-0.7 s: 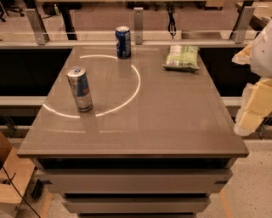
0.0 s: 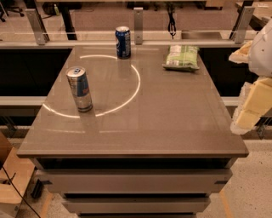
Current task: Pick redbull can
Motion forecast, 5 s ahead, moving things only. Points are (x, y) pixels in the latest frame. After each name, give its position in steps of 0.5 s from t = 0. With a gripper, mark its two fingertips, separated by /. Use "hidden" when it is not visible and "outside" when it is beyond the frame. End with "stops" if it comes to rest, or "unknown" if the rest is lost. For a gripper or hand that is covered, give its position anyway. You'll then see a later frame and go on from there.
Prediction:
silver and blue Red Bull can: (80, 89) (80, 89) (80, 89) (80, 89) (80, 89) (80, 89) (80, 89) (80, 89) (79, 89) (80, 86) (84, 74)
robot gripper: (236, 129)/(230, 58) (217, 126)/(212, 59) (198, 123)/(193, 59) (173, 121)/(172, 61) (143, 118)/(145, 62) (122, 115)/(124, 63) (100, 112)/(103, 63) (84, 111)/(87, 65) (73, 104)/(79, 67) (68, 92)/(78, 65) (70, 79)/(81, 53)

